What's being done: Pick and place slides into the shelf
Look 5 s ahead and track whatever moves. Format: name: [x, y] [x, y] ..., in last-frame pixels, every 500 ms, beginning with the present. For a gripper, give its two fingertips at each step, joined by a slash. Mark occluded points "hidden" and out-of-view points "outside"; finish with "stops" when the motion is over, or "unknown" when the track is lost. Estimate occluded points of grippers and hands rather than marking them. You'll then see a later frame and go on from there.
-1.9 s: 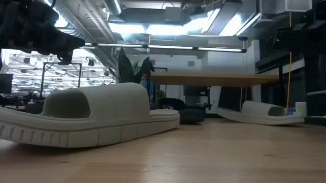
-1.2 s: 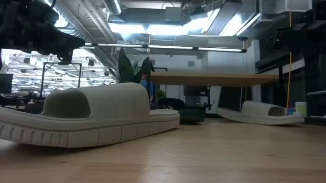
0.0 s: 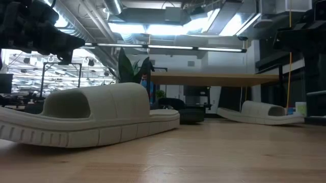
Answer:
robot's left gripper: [83, 44]/[83, 44] [83, 44]/[83, 44] [83, 44]/[83, 44] [83, 44]/[83, 44] [83, 44]/[83, 44] [83, 42]/[83, 42] [83, 37]/[83, 37] [85, 22]/[85, 22] [94, 11]/[94, 11] [87, 18]/[87, 18] [90, 12]/[90, 12]
robot's right gripper: [281, 33]/[278, 33] [281, 33]/[278, 33] [281, 32]/[278, 33] [281, 32]/[278, 34] [281, 32]/[278, 34] [281, 31]/[278, 32] [276, 33]/[274, 34] [269, 16]/[269, 16] [259, 0]/[259, 0] [264, 23]/[264, 23] [274, 17]/[274, 17]

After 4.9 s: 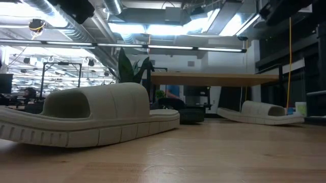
robot's left gripper: [90, 17]/[90, 17] [87, 4]/[87, 4] [94, 29]/[94, 29] [96, 32]/[96, 32] stops
robot's right gripper: [270, 22]/[270, 22] [301, 23]/[301, 23] [316, 61]/[314, 60] [307, 79]/[300, 73] [314, 102]/[307, 96] [304, 111]/[297, 106] [302, 114]/[296, 109] [295, 114]/[290, 109] [296, 118]/[291, 113] [299, 125]/[294, 120] [293, 122]/[293, 121]

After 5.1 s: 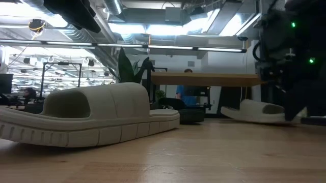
beige slide sandal: [261, 112] [252, 97] [258, 68] [248, 44] [241, 36] [237, 38] [229, 38] [222, 37] [219, 37] [239, 39] [241, 44]
robot's left gripper: [97, 33]/[97, 33] [96, 32]/[96, 32] [90, 28]/[90, 28] [90, 27]/[90, 27] [90, 27]/[90, 27] [91, 28]/[91, 28] stops
robot's right gripper: [289, 119]/[288, 118] [280, 82]/[280, 82] [301, 28]/[300, 29] [281, 5]/[281, 5] [272, 21]/[272, 21] [256, 19]/[256, 19] [250, 33]/[250, 33] [233, 18]/[233, 18] [233, 17]/[233, 17] [254, 22]/[254, 22] [252, 29]/[252, 29]

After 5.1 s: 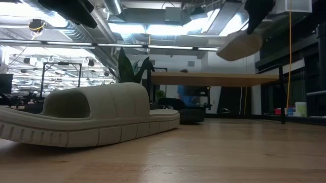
beige slide sandal: [240, 45] [229, 33] [224, 32] [236, 35] [241, 44] [238, 54] [243, 60] [248, 63] [252, 65] [254, 65] [255, 66]
robot's right gripper: [251, 30]/[251, 30] [244, 14]/[244, 14] [238, 15]/[238, 15] [245, 23]/[245, 23] [245, 28]/[245, 28] [248, 35]/[248, 34] [254, 44]/[254, 43] [253, 45]/[253, 45] [263, 55]/[263, 54] [264, 56]/[264, 56] [265, 58]/[265, 58]

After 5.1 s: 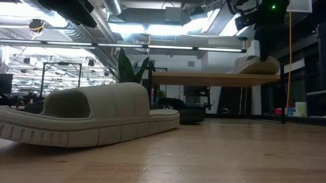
robot's right gripper: [265, 58]/[265, 58] [268, 60]/[268, 59] [269, 60]/[269, 59] [270, 60]/[270, 60] [264, 51]/[264, 51] [266, 52]/[266, 52] [269, 54]/[269, 54] [272, 58]/[272, 57] [270, 58]/[270, 57] [269, 58]/[268, 57] [265, 55]/[264, 53]

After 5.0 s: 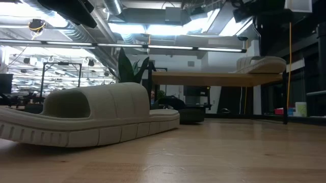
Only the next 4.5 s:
robot's left gripper: [93, 28]/[93, 28] [93, 28]/[93, 28] [93, 28]/[93, 28] [75, 27]/[75, 27] outside outside outside outside outside outside
robot's right gripper: [265, 55]/[264, 53] [255, 42]/[255, 41] [246, 28]/[247, 28] [227, 34]/[227, 35] [213, 32]/[213, 32] [217, 18]/[217, 18] outside outside outside outside

